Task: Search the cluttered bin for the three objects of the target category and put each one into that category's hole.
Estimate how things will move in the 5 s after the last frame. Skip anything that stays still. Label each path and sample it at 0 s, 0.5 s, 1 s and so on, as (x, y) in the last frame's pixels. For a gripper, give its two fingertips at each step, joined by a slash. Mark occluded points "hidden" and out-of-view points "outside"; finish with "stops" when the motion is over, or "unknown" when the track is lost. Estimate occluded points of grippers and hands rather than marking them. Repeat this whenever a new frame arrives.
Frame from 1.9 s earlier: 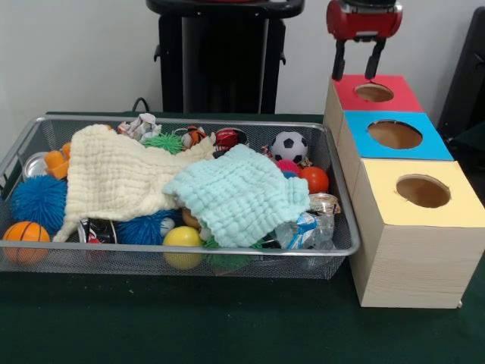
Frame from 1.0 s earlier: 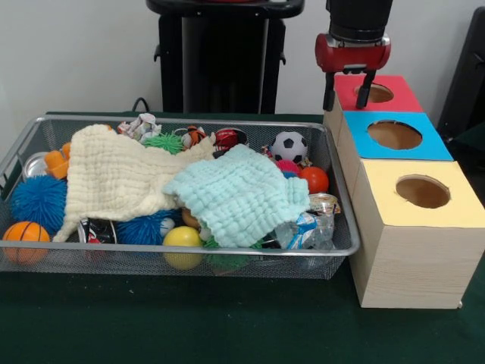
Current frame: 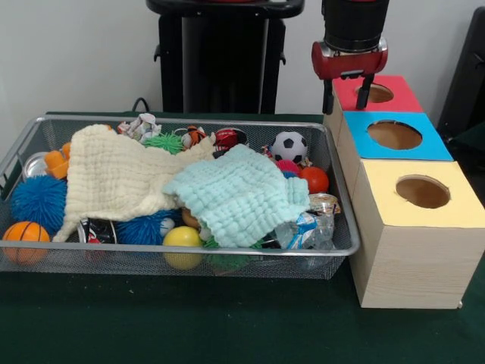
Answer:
robot gripper: (327, 114)/(361, 108) (327, 114)/(361, 108) (329, 114)/(361, 108) (332, 115)/(364, 110) (332, 116)/(365, 110) (333, 116)/(365, 111) (333, 116)/(365, 111) (334, 116)/(367, 111) (339, 112)/(375, 108) (331, 113)/(371, 111) (303, 139)/(344, 137)

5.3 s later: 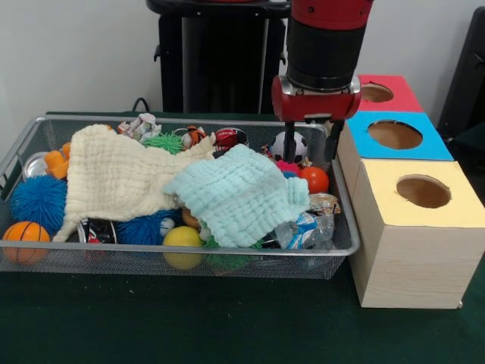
robot gripper: (289, 162)/(328, 160) (306, 176)/(344, 173) (317, 185)/(354, 183) (314, 190)/(351, 188) (307, 195)/(344, 193) (296, 199)/(333, 197) (282, 205)/(320, 205) (289, 210)/(327, 215) (296, 214)/(335, 221) (295, 214)/(335, 221) (297, 211)/(338, 217)

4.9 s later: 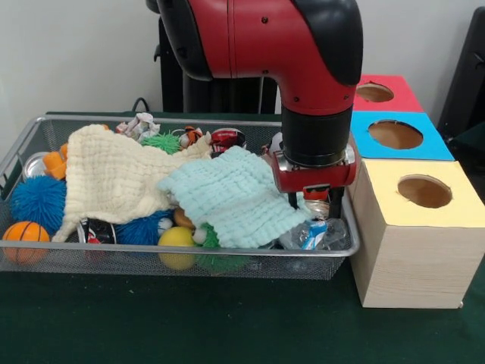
robot gripper: (294, 214)/(334, 221) (310, 198)/(351, 203) (327, 183)/(369, 178) (323, 192)/(365, 188) (319, 191)/(360, 190) (317, 166)/(358, 171) (286, 162)/(327, 168) (218, 155)/(255, 163) (212, 143)/(244, 157) (208, 146)/(234, 167) (193, 151)/(214, 176)

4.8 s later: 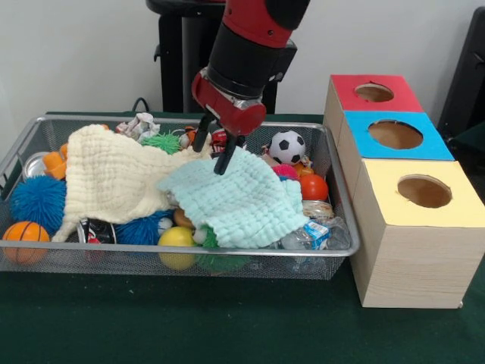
robot gripper: (196, 150)/(218, 174) (188, 153)/(208, 179) (209, 158)/(229, 184) (226, 171)/(247, 198) (231, 185)/(252, 212) (247, 191)/(269, 218) (268, 192)/(291, 219) (282, 197)/(305, 224) (284, 201)/(306, 229) (290, 205)/(312, 233) (306, 210)/(329, 238)

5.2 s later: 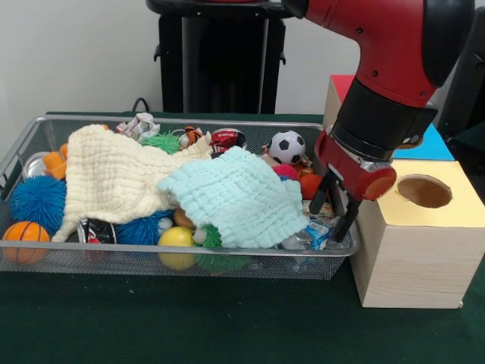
robot gripper: (313, 212)/(336, 240) (321, 220)/(345, 248) (321, 225)/(346, 253) (321, 225)/(346, 253) (323, 222)/(348, 250) (319, 214)/(342, 242) (306, 203)/(327, 230) (298, 199)/(317, 227) stops

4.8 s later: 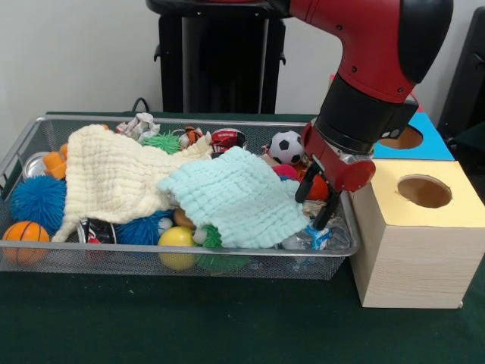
robot gripper: (299, 202)/(318, 229) (301, 202)/(320, 229) (302, 205)/(321, 232) (302, 208)/(321, 235) (304, 210)/(323, 237) (305, 217)/(324, 244) (302, 218)/(320, 247) (303, 219)/(322, 247) (306, 221)/(325, 249) stops

